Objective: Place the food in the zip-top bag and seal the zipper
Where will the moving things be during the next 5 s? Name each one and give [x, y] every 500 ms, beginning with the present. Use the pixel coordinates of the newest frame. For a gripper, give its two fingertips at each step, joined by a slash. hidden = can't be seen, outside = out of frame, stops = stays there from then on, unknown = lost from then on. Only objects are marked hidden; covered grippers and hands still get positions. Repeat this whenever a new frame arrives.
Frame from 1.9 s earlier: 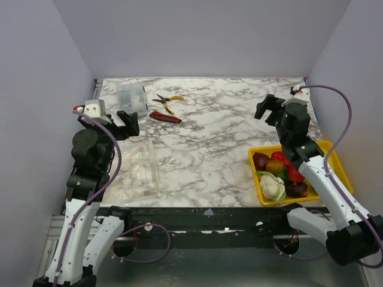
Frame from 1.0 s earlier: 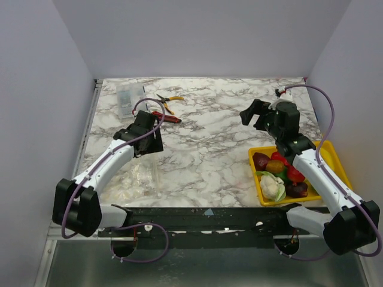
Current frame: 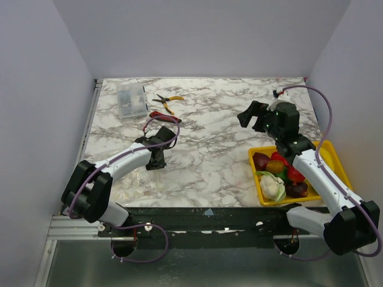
clear zip-top bag: [130, 172] [131, 172] [139, 170] [145, 168] [150, 166] [150, 165] [153, 161] [156, 157] [153, 154] stops
robot's left gripper: [153, 168]/[157, 167] [154, 170]/[154, 170] [160, 161]/[160, 161] [167, 159]/[167, 159] [170, 159]/[170, 159] [161, 155]/[166, 155] [157, 148]/[157, 148] [152, 144]/[152, 145] [159, 139]/[159, 139] [159, 141]/[160, 141] [161, 141]/[161, 141]
robot's right gripper: [239, 115]/[257, 118] [239, 115]/[256, 118] [224, 123]/[239, 125] [183, 152]/[195, 154] [172, 159]/[176, 160] [169, 161]/[169, 161] [175, 158]/[175, 158] [181, 154]/[181, 154] [183, 147]/[193, 146] [231, 140]/[244, 144] [270, 146]/[287, 158]

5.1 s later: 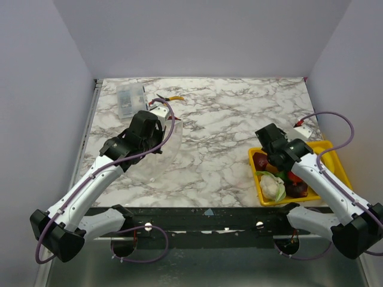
clear zip-top bag: [154, 153] [154, 154] [154, 154] [154, 154] [154, 154] [154, 154] [154, 154] [155, 153] [153, 151] [151, 148] [147, 145]
brown kiwi: [275, 167] [275, 167] [269, 162] [255, 149] [199, 156] [175, 153] [171, 154] [159, 155] [158, 153] [157, 150] [155, 148]
robot's left gripper: [161, 141]/[162, 141] [163, 143]/[163, 143] [162, 143]/[163, 143] [163, 143]/[163, 143] [164, 143]/[164, 143] [164, 143]/[164, 143] [164, 142]/[164, 142] [164, 142]/[164, 142] [159, 139]/[159, 139] [152, 134]/[152, 134] [150, 134]/[150, 134]
robot's right gripper: [274, 148]/[289, 160] [274, 160]/[288, 171] [275, 162]/[281, 168] [262, 147]/[269, 151] [198, 152]/[204, 151] [174, 150]/[180, 149] [169, 151]/[176, 151] [166, 152]/[177, 151] [170, 148]/[182, 147] [167, 147]/[181, 144] [162, 136]/[177, 134]

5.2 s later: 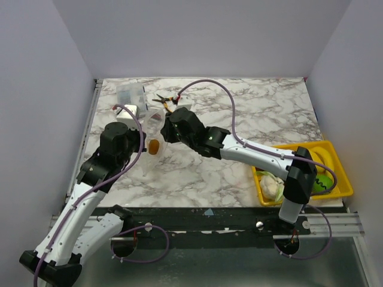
brown kiwi: [154, 147] hidden hidden [138, 153] stops
red pomegranate: hidden hidden hidden hidden [296, 173] [295, 172] [294, 169] [280, 156] [227, 143] [181, 147] [165, 142]
robot's right gripper: [161, 131]/[165, 131] [153, 130]/[155, 129] [158, 138]/[174, 133] [249, 140]/[264, 146] [295, 144]/[312, 160] [292, 156]/[307, 174] [293, 165]/[300, 176] [288, 151]/[296, 162] [223, 139]/[231, 144] [166, 146]/[175, 146] [158, 142]/[169, 142]

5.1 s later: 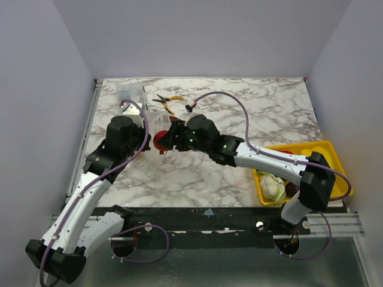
clear zip-top bag: [147, 145] [146, 145] [147, 146] [148, 147] [149, 150] [150, 155] [149, 152] [148, 149] [149, 148] [152, 149] [153, 149]
brown kiwi: [138, 154] [137, 154] [137, 155] [137, 155] [142, 167] [149, 182] [146, 179] [143, 176] stops
red pomegranate: [162, 141] [156, 140] [150, 145] [146, 148] [151, 157] [159, 170] [156, 169] [150, 164] [144, 158] stops
robot's left gripper: [150, 135]/[150, 135] [150, 135]/[150, 135] [150, 135]/[150, 135] [150, 135]/[151, 135] [143, 135]/[144, 135] [138, 147]/[146, 148] [142, 145]/[142, 145] [132, 136]/[132, 136] [147, 137]/[147, 137] [151, 139]/[151, 139] [152, 140]/[152, 140]
robot's right gripper: [159, 142]/[170, 142] [155, 136]/[171, 136] [159, 138]/[176, 138] [167, 153]/[179, 153] [155, 152]/[155, 152] [154, 160]/[154, 160] [154, 159]/[154, 159] [160, 147]/[166, 148] [197, 141]/[215, 140] [260, 139]/[278, 150] [282, 137]/[298, 153]

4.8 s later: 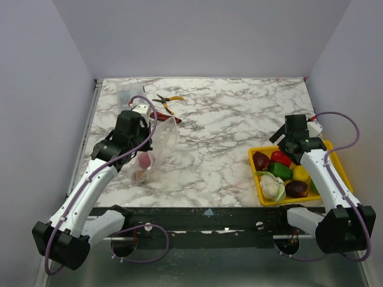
yellow lemon: [300, 174] [300, 174] [300, 174] [300, 174] [299, 172] [296, 163] [275, 136] [186, 159] [171, 141] [166, 135] [161, 133]
robot's left gripper: [151, 140]/[151, 140] [152, 140]/[152, 140] [154, 141]/[154, 141] [154, 138]/[154, 138] [156, 133]/[156, 133] [158, 138]/[158, 138] [158, 138]/[158, 138] [157, 138]/[157, 138] [155, 137]/[155, 137] [153, 136]/[153, 136] [151, 135]/[152, 136]
robot's right gripper: [276, 141]/[292, 156] [289, 141]/[303, 158] [309, 156]/[317, 176] [299, 163]/[308, 182] [299, 166]/[306, 182] [306, 160]/[310, 171] [272, 128]/[279, 137] [180, 155]/[191, 152] [166, 138]/[177, 136] [160, 132]/[172, 129] [154, 134]/[166, 130]

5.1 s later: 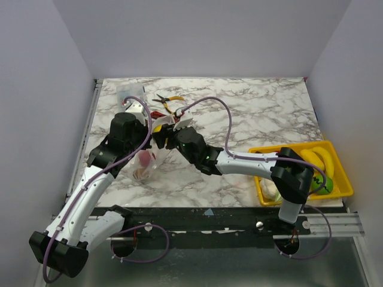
yellow lemon: [160, 133] [160, 136] [149, 147] [143, 152] [142, 152] [142, 152] [142, 152] [142, 152] [142, 152] [142, 152] hidden
red bell pepper: [282, 158] [282, 158] [282, 158] hidden [282, 158] [282, 158] [281, 158] [280, 148] [278, 136] [193, 140] [169, 135]
robot's right gripper: [154, 133]/[166, 130] [154, 131]/[171, 129] [156, 134]/[174, 131] [186, 129]/[206, 128] [259, 126]/[277, 137] [283, 147]/[296, 163] [280, 151]/[290, 166] [285, 145]/[294, 159] [276, 126]/[285, 137] [186, 133]/[198, 132] [159, 135]/[172, 130]

